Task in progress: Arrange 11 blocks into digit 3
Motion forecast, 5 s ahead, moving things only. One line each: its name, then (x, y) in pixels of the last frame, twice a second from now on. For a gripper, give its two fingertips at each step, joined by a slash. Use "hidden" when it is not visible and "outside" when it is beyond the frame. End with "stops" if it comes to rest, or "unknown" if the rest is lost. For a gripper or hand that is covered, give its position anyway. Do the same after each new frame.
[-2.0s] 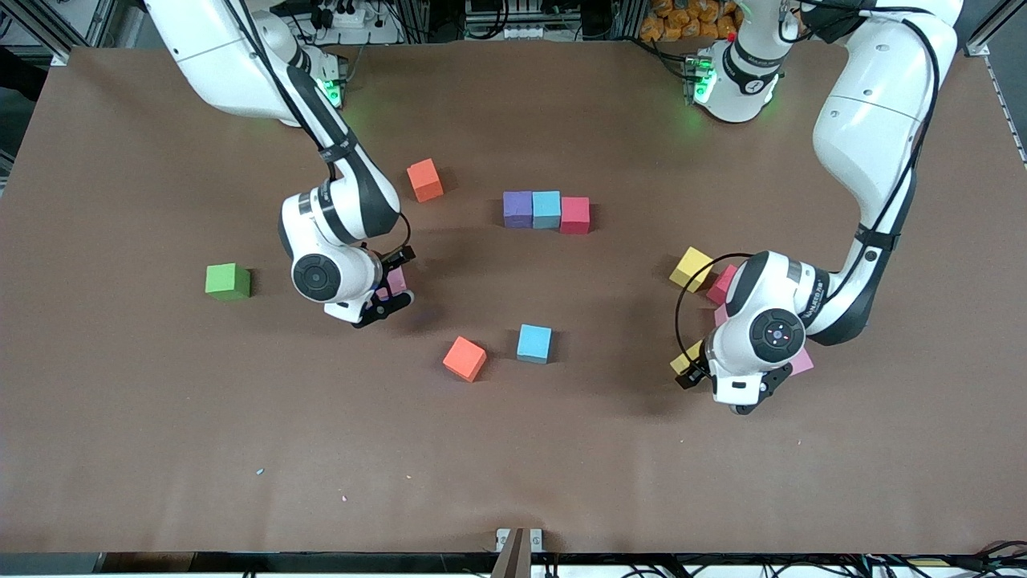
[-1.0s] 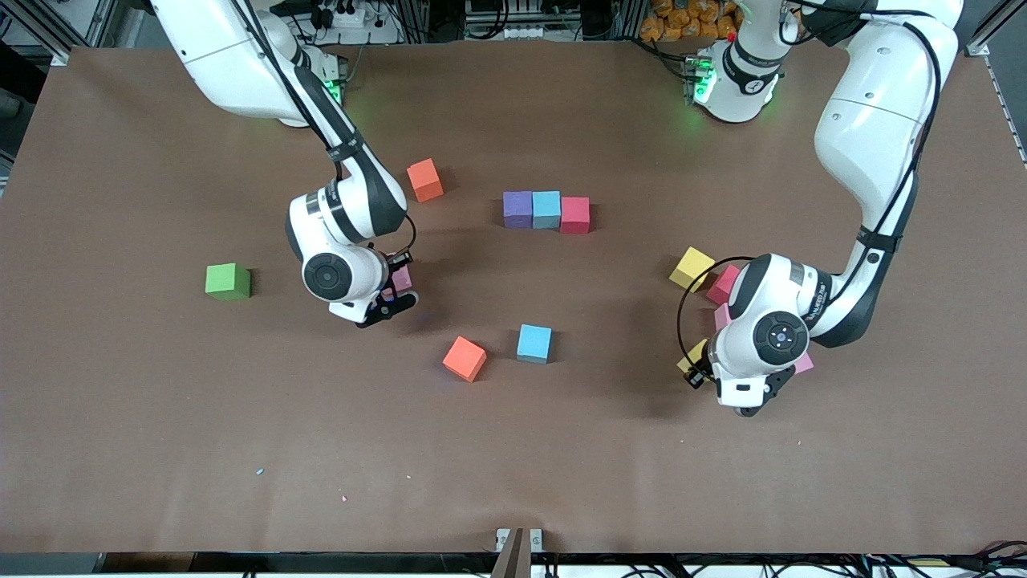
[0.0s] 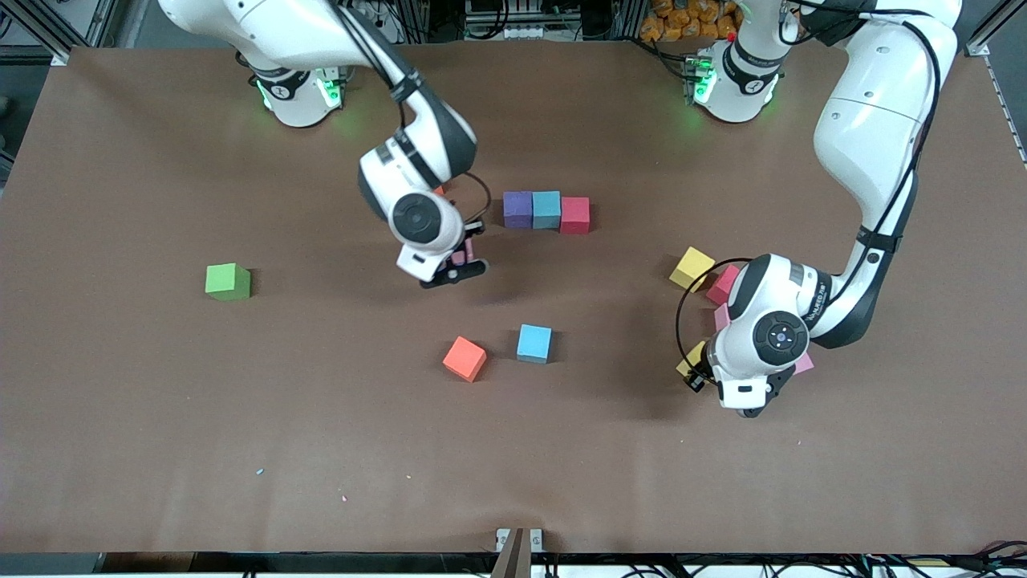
pink block: (457, 252) (483, 244) (496, 243) (509, 243) (521, 242) stops
robot's right gripper: (443, 240)/(466, 233) (469, 233)/(494, 230) (489, 234)/(514, 233) (501, 235)/(525, 233) stops

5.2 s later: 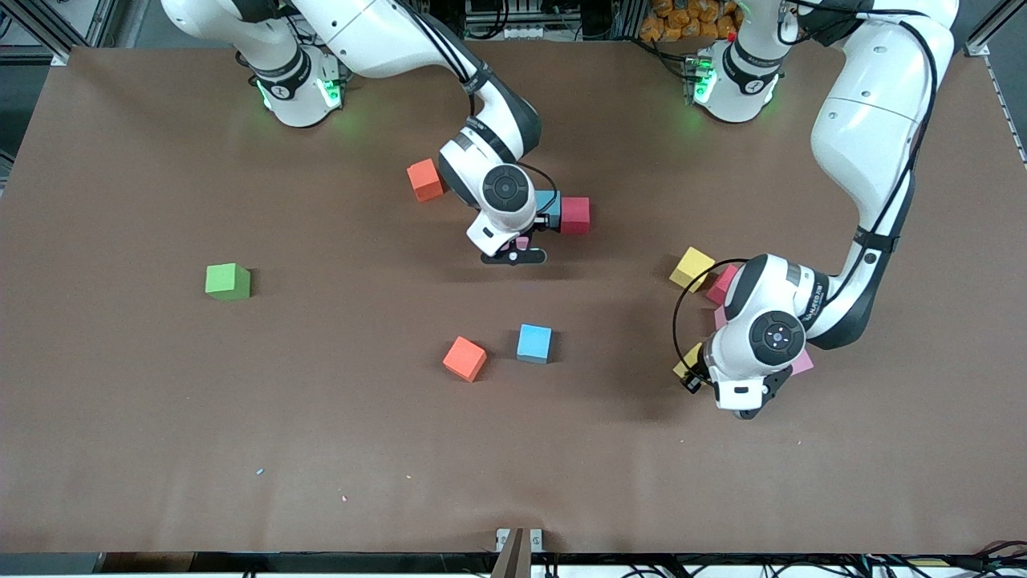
yellow block: (693, 364) (693, 364) (695, 364) (695, 364) (697, 364) (704, 365) (722, 364) (703, 348) (684, 332) (653, 299) (621, 265)
robot's left gripper: (691, 377)/(707, 359) (691, 377)/(707, 359) (692, 378)/(708, 359) (693, 378)/(709, 359) (693, 378)/(709, 359) (700, 379)/(715, 360) (727, 382)/(742, 360) (715, 378)/(730, 355) (688, 353)/(702, 329) (659, 307)/(672, 282) (621, 275)/(635, 249)
robot's right gripper: (504, 230)/(527, 229) (503, 230)/(526, 230) (503, 230)/(526, 230) (503, 230)/(526, 230) (492, 230)/(531, 229) (491, 232)/(531, 231) (495, 223)/(536, 223) (475, 219)/(517, 211) (446, 202)/(484, 185) (426, 174)/(461, 156) (410, 174)/(444, 155)

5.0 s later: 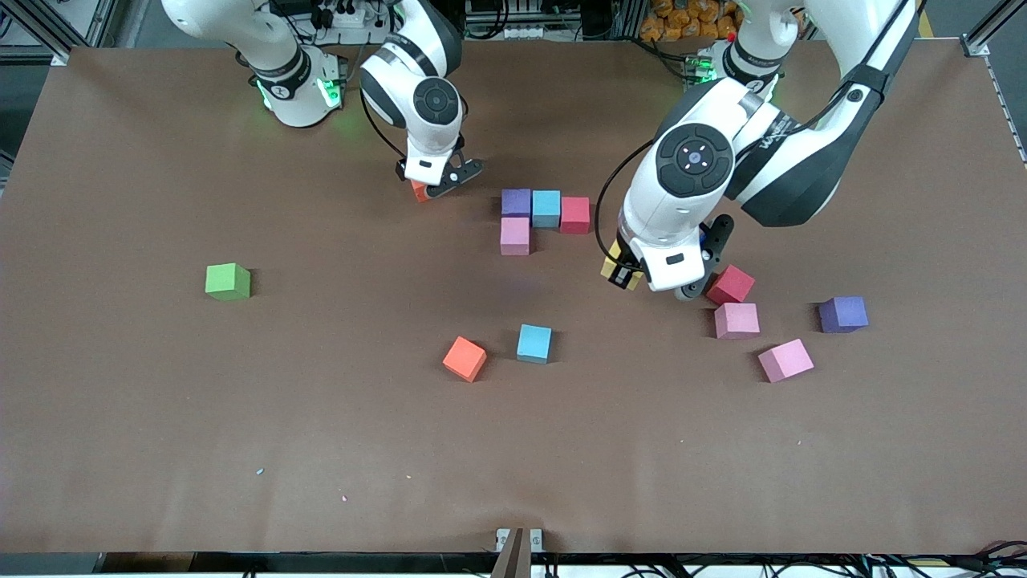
orange block: (425, 180) (426, 181) hidden hidden hidden (454, 196) (465, 215) (480, 242) (495, 268) (507, 270) (518, 266)
yellow block: (621, 265) (627, 266) (634, 265) (648, 267) (661, 265) (673, 261) stops
robot's left gripper: (621, 276)/(634, 249) (623, 278)/(635, 250) (637, 283)/(647, 255) (651, 287)/(659, 257) (664, 285)/(671, 255) (678, 281)/(687, 250) (675, 277)/(683, 247) stops
robot's right gripper: (411, 174)/(444, 155) (407, 179)/(440, 160) (407, 184)/(440, 166) (413, 184)/(433, 173) (415, 192)/(435, 183) (431, 199)/(453, 190) (449, 220)/(474, 215) (468, 247)/(494, 243) (481, 259)/(506, 258) (495, 261)/(520, 259) (501, 258)/(525, 257)

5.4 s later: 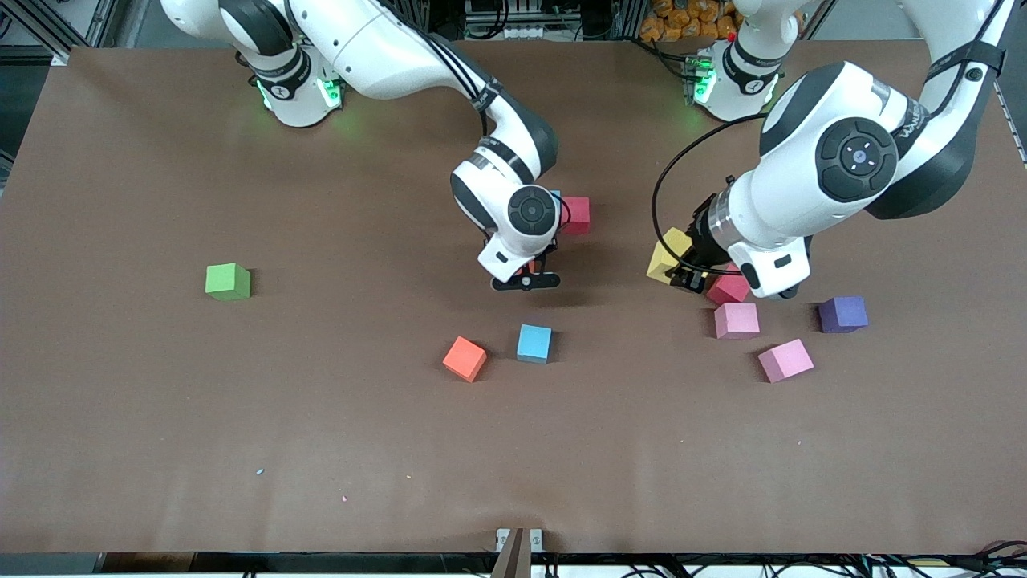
yellow block: (669, 257) (669, 257) (672, 260) (675, 264) (681, 272) (685, 281) (672, 285) (649, 294) (619, 292) (588, 283) (574, 279)
robot's left gripper: (671, 275)/(681, 246) (672, 275)/(681, 246) (678, 278)/(686, 248) (677, 279)/(685, 248) (680, 285)/(687, 255) (690, 300)/(698, 271) (679, 302)/(685, 273) (652, 312)/(655, 282) (623, 307)/(623, 278) (588, 298)/(587, 270) (576, 282)/(576, 256)
robot's right gripper: (505, 253)/(528, 252) (502, 260)/(526, 259) (501, 262)/(525, 261) (502, 262)/(525, 262) (497, 262)/(531, 261) (495, 263)/(536, 262) (497, 261)/(539, 260) (494, 260)/(537, 260) (466, 286)/(511, 289) (445, 310)/(488, 325) (427, 341)/(466, 363)

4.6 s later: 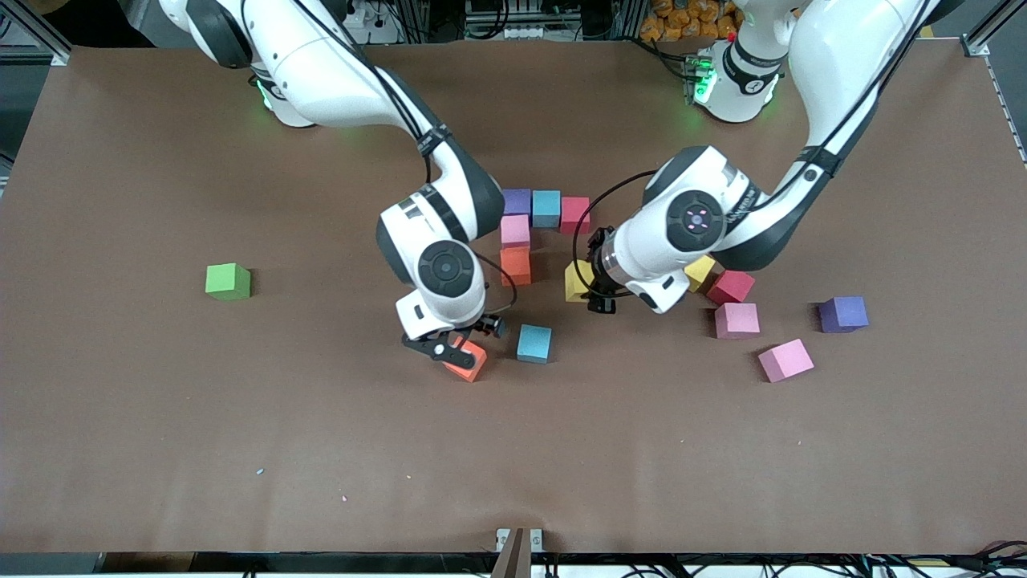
yellow block: (583, 281) (572, 278) (562, 275) (551, 273) stops
robot's left gripper: (586, 296)/(585, 269) (574, 280)/(574, 255) (561, 281)/(560, 257) (552, 283)/(549, 259) (545, 282)/(541, 259) (548, 285)/(545, 262) (547, 285)/(544, 263) (544, 285)/(541, 263) (543, 285)/(542, 263) (545, 287)/(543, 256) (546, 290)/(543, 251)
robot's right gripper: (441, 315)/(484, 331) (423, 346)/(461, 368) (428, 353)/(460, 381) (435, 352)/(467, 380) (449, 348)/(481, 373) (452, 352)/(477, 367) (452, 355)/(475, 365) (444, 355)/(469, 360) (460, 343)/(485, 347) (458, 344)/(483, 345) (463, 341)/(488, 339)

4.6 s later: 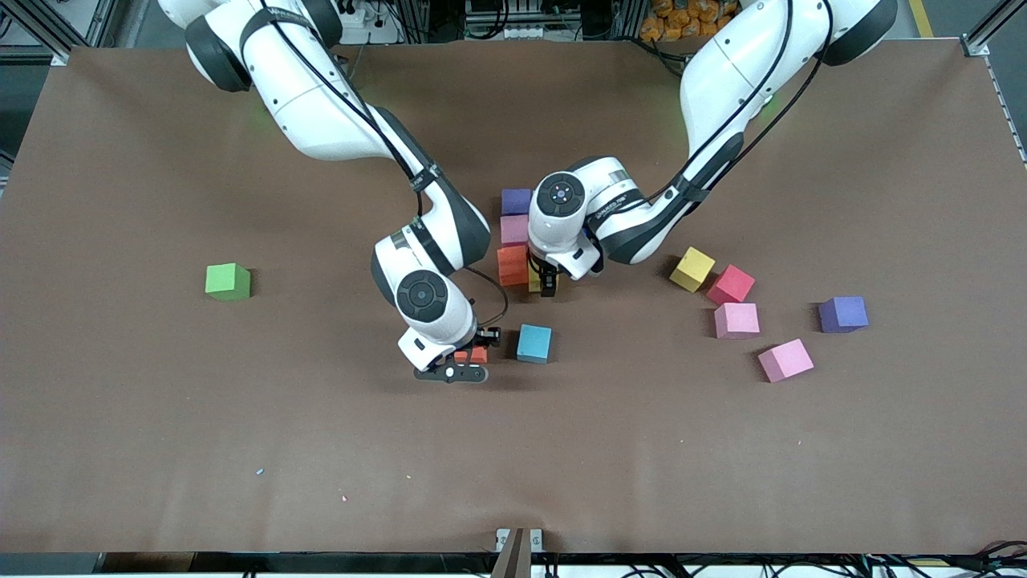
orange block: (470, 350) (471, 346) (472, 342) (475, 337) (496, 328) (505, 318) (508, 309) (507, 303) (510, 299) stops
robot's left gripper: (545, 288)/(543, 253) (545, 290)/(543, 252) (544, 287)/(542, 248) (551, 285)/(551, 244) (598, 298)/(605, 255) (650, 303)/(667, 262) (682, 296)/(704, 259) (681, 289)/(703, 253) stops
robot's right gripper: (458, 344)/(484, 345) (462, 340)/(488, 338) (458, 336)/(483, 333) (460, 331)/(485, 328) (482, 323)/(507, 322) (495, 313)/(521, 312) (495, 313)/(520, 311) (494, 306)/(519, 305) (496, 304)/(521, 303) stops

